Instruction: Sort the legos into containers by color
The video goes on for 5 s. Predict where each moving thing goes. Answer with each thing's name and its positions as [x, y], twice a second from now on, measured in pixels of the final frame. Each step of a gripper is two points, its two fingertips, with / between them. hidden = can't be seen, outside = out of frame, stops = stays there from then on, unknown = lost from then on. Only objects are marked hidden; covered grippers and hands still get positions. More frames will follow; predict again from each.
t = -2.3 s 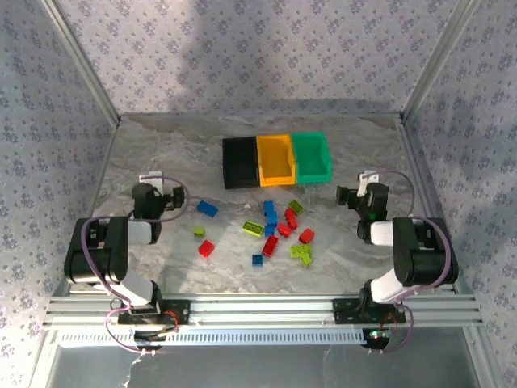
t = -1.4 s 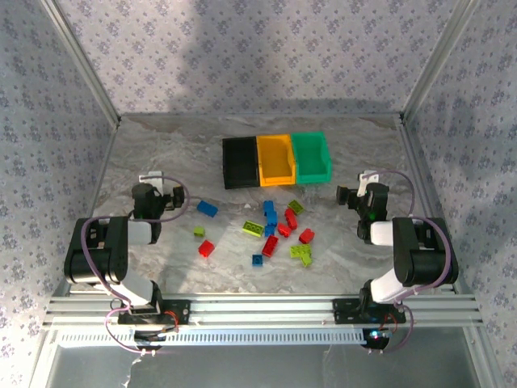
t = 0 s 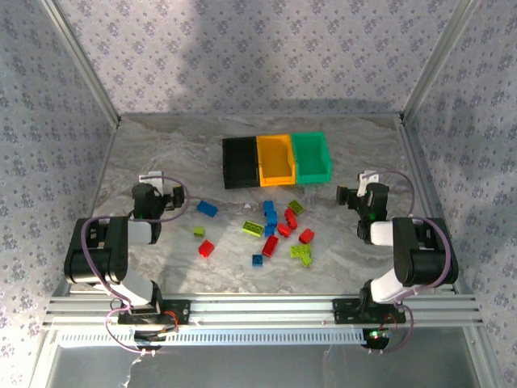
robot's left gripper: [150, 189]/[177, 187] [150, 187]/[178, 185] [137, 181]/[165, 174] [140, 185]/[167, 177] [198, 195]/[223, 196] [250, 229]/[270, 240] [264, 245]/[278, 255] [265, 250]/[275, 257] [278, 242]/[285, 248] [274, 190]/[282, 194] [278, 161]/[285, 163]
robot's right gripper: [344, 186]/[371, 187] [342, 184]/[370, 184] [340, 175]/[363, 182] [308, 188]/[334, 192] [305, 189]/[331, 193] [306, 193]/[332, 197] [310, 191]/[336, 195] stops

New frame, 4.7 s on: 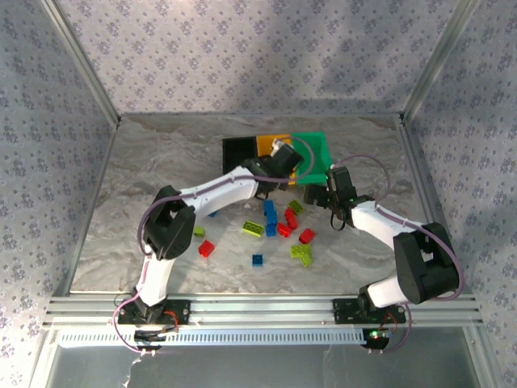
robot's left gripper: [271, 171]/[278, 173] [280, 158]/[288, 159] [275, 168]/[291, 169] [269, 158]/[285, 158] [268, 159]/[284, 159] [263, 161]/[280, 160] [250, 161]/[267, 160] [229, 163]/[244, 160] [202, 171]/[216, 165] [193, 172]/[206, 165] [198, 177]/[210, 170]
robot's right gripper: [311, 192]/[337, 197] [310, 191]/[336, 196] [296, 196]/[320, 199] [287, 200]/[307, 203] [287, 202]/[304, 204] [284, 203]/[300, 204] [288, 203]/[297, 204] [287, 200]/[296, 200] [250, 173]/[260, 172] [229, 158]/[247, 155] [236, 191]/[253, 185]

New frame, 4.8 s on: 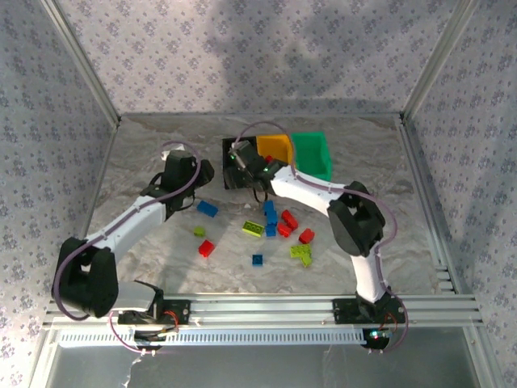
blue brick: [268, 207] hidden hidden hidden hidden hidden hidden hidden hidden [309, 168] [306, 161]
robot's left gripper: [194, 174]/[207, 167] [200, 176]/[213, 169] [203, 177]/[215, 169] [204, 174]/[216, 167] [204, 174]/[216, 166] [203, 174]/[215, 166] [203, 174]/[215, 166] [204, 174]/[216, 166] [205, 174]/[216, 166] [202, 170]/[214, 162] [199, 170]/[211, 162]
robot's right gripper: [232, 176]/[250, 171] [244, 212]/[260, 205] [259, 211]/[276, 204] [265, 206]/[279, 203] [259, 202]/[271, 199] [261, 204]/[274, 200] [266, 208]/[278, 204] [268, 207]/[276, 204] [280, 188]/[289, 186] [307, 161]/[317, 162] [303, 159]/[317, 160]

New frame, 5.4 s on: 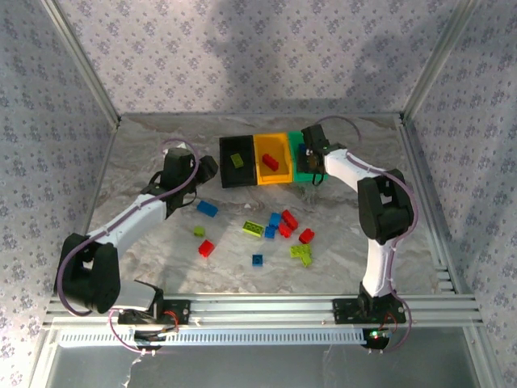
blue brick: [303, 150] hidden hidden hidden [303, 162] stops
green bin: [308, 157] [306, 162] [306, 167] stops
robot's left gripper: [200, 171]/[212, 163] [200, 172]/[213, 165] [200, 172]/[213, 164] [205, 171]/[217, 164] [220, 169]/[234, 164] [247, 205]/[262, 206] [241, 225]/[257, 231] [244, 228]/[252, 232] [235, 216]/[241, 218] [217, 170]/[224, 171] [217, 164]/[229, 167]
robot's right gripper: [302, 165]/[315, 166] [299, 176]/[311, 177] [300, 182]/[312, 182] [301, 197]/[314, 195] [303, 202]/[317, 200] stops

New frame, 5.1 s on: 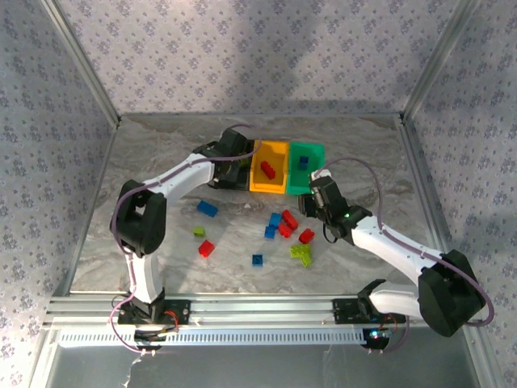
robot's left gripper: [217, 167]/[228, 170] [212, 191]/[227, 193] [241, 212]/[256, 218] [257, 213]/[272, 221] [264, 211]/[279, 219] [268, 213]/[282, 221] [270, 214]/[281, 220] [266, 214]/[275, 219] [269, 203]/[277, 207] [290, 160]/[299, 163] [297, 161]/[308, 166]
robot's right gripper: [303, 198]/[318, 197] [303, 201]/[317, 200] [308, 199]/[323, 199] [313, 198]/[328, 199] [312, 198]/[329, 199] [312, 197]/[329, 198] [312, 198]/[329, 198] [312, 198]/[329, 198] [313, 197]/[330, 198] [328, 195]/[344, 200] [328, 197]/[344, 202]

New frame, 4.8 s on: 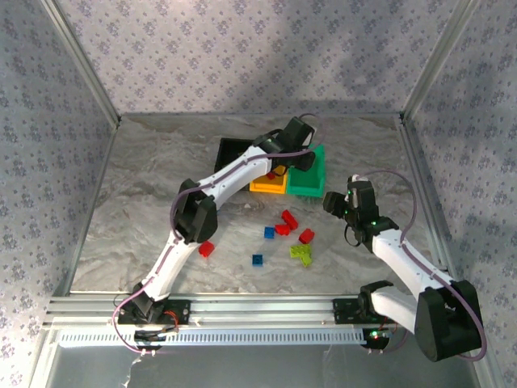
long red brick: [289, 219] [289, 219] [289, 219] [289, 219] [289, 219] [289, 221] [289, 219] [286, 213] hidden [270, 162] [273, 162]
robot's left gripper: [299, 157]/[308, 160] [293, 168]/[304, 173] [275, 171]/[287, 174] [262, 169]/[274, 170] [258, 164]/[271, 165] [239, 140]/[252, 138] [229, 158]/[241, 155] [211, 161]/[222, 156] [207, 163]/[218, 158] [201, 161]/[212, 156] [203, 163]/[213, 159]
robot's right gripper: [329, 197]/[345, 202] [324, 200]/[340, 205] [301, 205]/[317, 206] [282, 209]/[296, 207] [282, 213]/[292, 210] [283, 215]/[288, 213] [283, 214]/[288, 212] [278, 200]/[283, 199] [262, 152]/[267, 152] [258, 163]/[270, 162] [274, 213]/[286, 211]

